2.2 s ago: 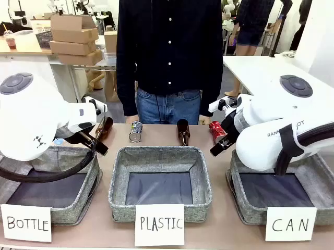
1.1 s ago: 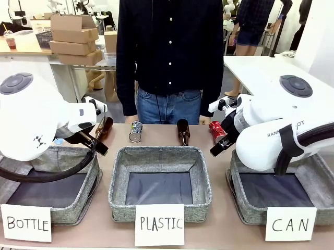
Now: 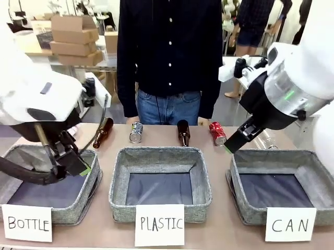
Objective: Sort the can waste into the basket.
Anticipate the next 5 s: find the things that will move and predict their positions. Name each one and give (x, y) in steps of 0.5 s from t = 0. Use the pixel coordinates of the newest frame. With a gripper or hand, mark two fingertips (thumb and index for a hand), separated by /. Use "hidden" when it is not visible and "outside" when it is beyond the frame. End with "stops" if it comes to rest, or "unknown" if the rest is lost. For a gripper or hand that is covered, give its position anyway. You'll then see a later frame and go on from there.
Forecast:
brown glass bottle: (103, 131) (103, 131) (103, 131) (103, 131) (111, 117) (135, 58) (128, 42) (67, 144) (50, 187) (56, 190) (56, 190)
hand on the left: (138, 126)/(134, 131) (137, 126)/(133, 131) (137, 121)/(133, 127) (128, 117)/(120, 121) (120, 117)/(106, 118) (136, 59)/(133, 63) (124, 41)/(129, 45) (76, 140)/(58, 143) (82, 133)/(63, 137) (115, 101)/(108, 106) (128, 125)/(123, 130)
hand on the right: (199, 126)/(202, 131) (198, 125)/(202, 130) (197, 125)/(201, 130) (198, 126)/(201, 131) (197, 126)/(201, 131) (196, 126)/(200, 131) (197, 125)/(200, 130) (199, 123)/(202, 127) (197, 123)/(200, 127) (191, 123)/(195, 127) (186, 122)/(190, 126)
robot's left gripper: (85, 169)/(71, 141) (94, 157)/(80, 139) (59, 105)/(59, 121) (36, 59)/(44, 89) stops
robot's right gripper: (253, 130)/(228, 148) (241, 138)/(216, 143) (237, 123)/(226, 99) (281, 69)/(293, 31) (280, 71)/(291, 34) (266, 82)/(260, 53) (272, 101)/(250, 92) (269, 104)/(246, 97) (241, 118)/(223, 115) (233, 129)/(216, 126) (226, 136)/(209, 134)

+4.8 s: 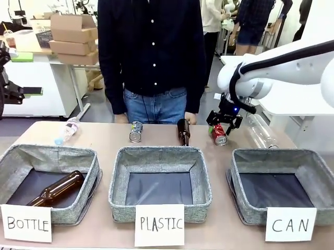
brown glass bottle: (184, 132) (184, 132) (175, 112) (166, 93) (159, 46) (163, 8) (157, 11) (117, 42) (32, 164) (36, 185) (36, 185)
crushed red can: (218, 133) (218, 133) (224, 125) (231, 117) (243, 109) (290, 127) (302, 146) (291, 149) (256, 183) (260, 188) (260, 188)
hand on the left: (127, 124)/(123, 129) (128, 126)/(124, 131) (130, 125)/(125, 131) (131, 125)/(127, 130) (135, 124)/(129, 130) (145, 96)/(143, 100) (148, 2)/(158, 8) (109, 34)/(112, 40) (28, 170)/(11, 167) (46, 180)/(29, 182) (88, 152)/(77, 156)
hand on the right: (186, 121)/(190, 126) (185, 122)/(189, 127) (176, 105)/(179, 109) (167, 88)/(169, 92) (165, 47)/(159, 57) (169, 1)/(161, 4) (170, 26)/(165, 29) (185, 123)/(191, 125) stops
robot's right gripper: (228, 134)/(211, 131) (222, 137)/(212, 136) (222, 136)/(212, 134) (222, 134)/(213, 133) (244, 113)/(234, 111) (292, 131)/(281, 131) (301, 151)/(291, 148) (306, 142)/(286, 137) (306, 141)/(285, 135) (295, 133)/(278, 123) (278, 87)/(287, 57)

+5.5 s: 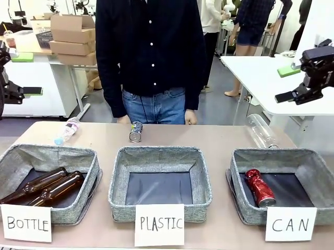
large clear plastic bottle: (262, 132) (262, 132) (262, 132) (254, 120) (215, 62) (175, 4) (184, 44) (163, 159) (159, 186) (161, 184) (161, 184)
hand on the left: (130, 124)/(125, 130) (132, 124)/(127, 130) (135, 124)/(130, 129) (137, 123)/(131, 129) (137, 124)/(131, 129) (137, 124)/(131, 129) (135, 123)/(130, 128) (136, 122)/(130, 128) (134, 121)/(130, 126) (132, 122)/(127, 127) (129, 123)/(125, 127)
hand on the right: (186, 123)/(191, 126) (188, 123)/(192, 126) (200, 123)/(209, 126) (241, 112)/(264, 113) (204, 60)/(221, 61) (167, 7)/(178, 9) (171, 53)/(197, 43) (161, 142)/(180, 155) (161, 165)/(171, 178) (164, 150)/(174, 162) (176, 135)/(182, 142)
robot's left gripper: (34, 60)/(42, 90) (34, 60)/(42, 90) (34, 60)/(42, 90) (80, 79)/(69, 97) (125, 99)/(105, 105) (125, 97)/(106, 104) (77, 71)/(65, 88) (49, 77)/(45, 100) (42, 69)/(39, 93) (50, 71)/(45, 93) (116, 97)/(100, 109)

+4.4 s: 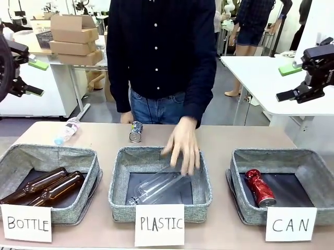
black and silver patterned can: (136, 132) (136, 132) (136, 132) (136, 132) (136, 132) (137, 132) (137, 129) (138, 120) (100, 98) (103, 102) (195, 131)
small water bottle with blue cap: (67, 131) (67, 131) (67, 131) (67, 131) (67, 131) (67, 131) (67, 132) (66, 131) (110, 49) (150, 14) (149, 15)
hand on the left: (132, 122)/(128, 127) (130, 122)/(125, 127) (127, 123)/(123, 128) outside outside (121, 121)/(115, 124) (98, 127)/(84, 127) (79, 130)/(58, 128) (123, 54)/(106, 53) (158, 19)/(149, 16) (155, 17)/(146, 14)
hand on the right: (162, 153)/(173, 166) (173, 138)/(181, 146) (185, 122)/(189, 126) (185, 123)/(189, 127) (186, 124)/(190, 128) (188, 125)/(193, 129) stops
robot's left gripper: (46, 70)/(42, 93) (100, 88)/(86, 102) (143, 126)/(123, 129) (145, 131)/(126, 132) (147, 134)/(130, 134) (144, 136)/(132, 135) (141, 136)/(134, 136) (144, 126)/(136, 126) (105, 105)/(101, 108) (109, 108)/(105, 111) (185, 132)/(180, 130)
robot's right gripper: (278, 97)/(280, 72) (278, 97)/(280, 72) (278, 97)/(280, 72) (278, 97)/(280, 72) (278, 97)/(280, 72) (278, 97)/(280, 72) (278, 97)/(280, 72) (278, 97)/(280, 72) (278, 97)/(280, 71) (278, 97)/(280, 72) outside

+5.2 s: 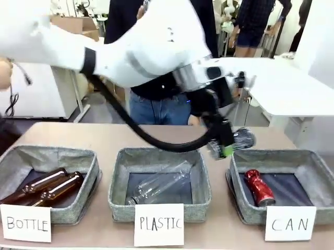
black and silver patterned can: (231, 143) (245, 155) (259, 167) (272, 179) (286, 191) (294, 198) stops
small water bottle with blue cap: (149, 16) (150, 15) (151, 14) (152, 14) (154, 13) (154, 13) (154, 12) (152, 16) (148, 48) (141, 111) (134, 174)
hand on the left: (154, 17)/(145, 13) (156, 17)/(147, 14) (158, 17)/(150, 14) (160, 17)/(152, 15) (161, 17)/(155, 15) (162, 17)/(156, 16) outside (161, 19)/(153, 17) (156, 40)/(147, 40) (147, 76)/(139, 77) (138, 112)/(132, 115)
robot's left gripper: (227, 148)/(221, 144) (269, 177)/(264, 170) (276, 170)/(270, 164) (281, 174)/(266, 158) (280, 173)/(265, 157) (243, 144)/(223, 135) (154, 84)/(133, 93) (66, 38)/(63, 68) (55, 32)/(57, 65) stops
robot's right gripper: outside outside outside outside outside outside (286, 88)/(277, 71) (241, 76)/(235, 50) (242, 73)/(237, 44) stops

